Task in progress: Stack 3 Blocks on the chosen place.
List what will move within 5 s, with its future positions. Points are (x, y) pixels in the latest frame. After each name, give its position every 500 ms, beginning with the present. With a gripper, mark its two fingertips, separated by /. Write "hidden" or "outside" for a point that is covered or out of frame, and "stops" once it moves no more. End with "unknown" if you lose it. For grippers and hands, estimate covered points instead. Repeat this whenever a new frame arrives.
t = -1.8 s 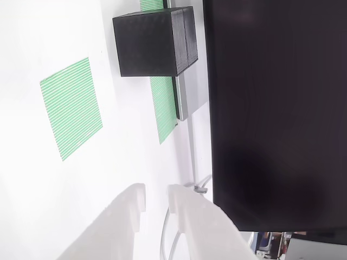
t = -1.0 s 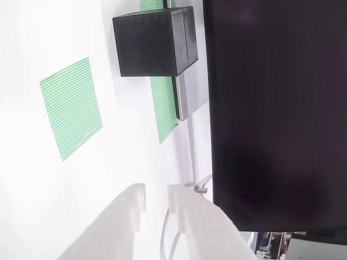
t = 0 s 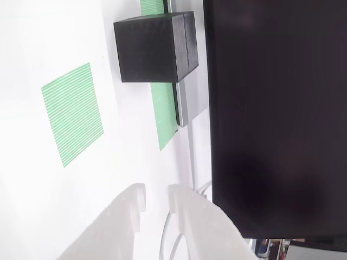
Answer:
black cube with seam: (156, 48) (192, 95) (159, 135) (146, 185) (198, 252) hidden (268, 139) (263, 111) (244, 141) (235, 149) (227, 157)
black rounded cube: hidden hidden hidden hidden (229, 24) (260, 55) hidden hidden hidden hidden hidden
black rounded cube: hidden hidden hidden hidden (3, 257) hidden (9, 251) (10, 257) hidden hidden hidden
white gripper: (143, 184)/(170, 185) (143, 184)/(188, 183) (143, 184)/(239, 182) (143, 183)/(283, 181) (143, 183)/(301, 183) (143, 183)/(304, 183) (143, 183)/(321, 197) (143, 184)/(346, 220) (143, 184)/(341, 219) (143, 184)/(329, 204) (143, 184)/(316, 190)

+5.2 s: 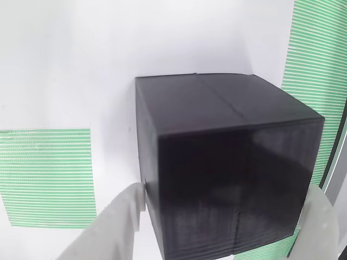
black cube with seam: (223, 160) (214, 150) (213, 147) (213, 147) (213, 147) (216, 145) (66, 250) hidden hidden hidden hidden
black rounded cube: hidden hidden hidden hidden hidden hidden (209, 31) (190, 153) (225, 149) (231, 154) (219, 164)
white gripper: (143, 184)/(311, 184) (142, 184)/(290, 181) (141, 183)/(287, 181) (141, 183)/(287, 181) (141, 183)/(287, 181) (143, 184)/(329, 188) (143, 183)/(332, 188) (143, 183)/(342, 191) (143, 183)/(345, 193) (142, 183)/(330, 190) (141, 183)/(304, 184)

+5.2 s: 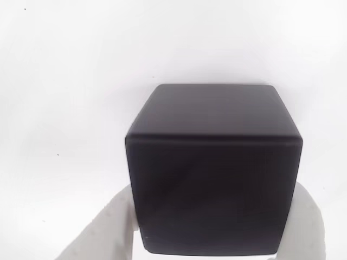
black cube with seam: hidden hidden (193, 190) (207, 113) (207, 98) (208, 97) (209, 94) (222, 52) (236, 8) hidden hidden
black rounded cube: (214, 168) (214, 169) (214, 169) (214, 169) (215, 169) (215, 170) (222, 167) (248, 108) (271, 43) hidden hidden
black rounded cube: hidden hidden hidden (89, 253) (87, 252) (86, 252) (85, 249) (92, 210) (146, 143) (233, 127) (254, 160)
white gripper: (140, 183)/(293, 181) (140, 183)/(292, 181) (140, 183)/(292, 181) (140, 183)/(292, 181) (141, 183)/(292, 181) (141, 183)/(293, 181) (142, 183)/(308, 184) (143, 183)/(319, 186) (143, 183)/(320, 186) (143, 183)/(326, 187) (143, 183)/(334, 189)

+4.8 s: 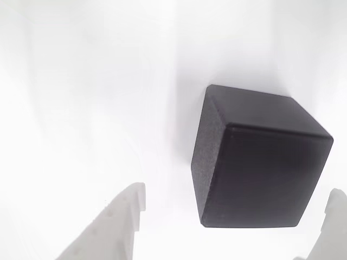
black rounded cube: hidden hidden hidden hidden (301, 8) hidden (192, 0) (141, 41) (167, 35) (190, 33) (205, 48)
black rounded cube: (259, 157) (247, 165) (222, 195) (211, 191) stops
white gripper: (143, 183)/(334, 189) (143, 183)/(334, 189) (143, 183)/(310, 184) (140, 182)/(291, 181) stops

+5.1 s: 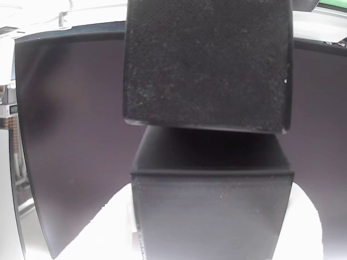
black cube with seam: hidden hidden hidden hidden hidden hidden hidden (92, 94) (108, 99) (104, 101) (104, 100)
black rounded cube: (208, 51) (202, 54) (202, 51) (202, 49) hidden hidden (70, 99) (158, 130) (177, 137) (173, 138) (173, 137)
black rounded cube: (212, 191) (213, 191) (216, 190) (206, 158) (177, 78) (123, 57) (149, 105) (256, 128) (281, 138) (277, 140) (277, 139)
white gripper: (140, 182)/(291, 181) (140, 182)/(291, 181) (141, 183)/(307, 184) (142, 183)/(293, 185) (143, 183)/(233, 182) (143, 183)/(183, 183) (143, 184)/(169, 185) stops

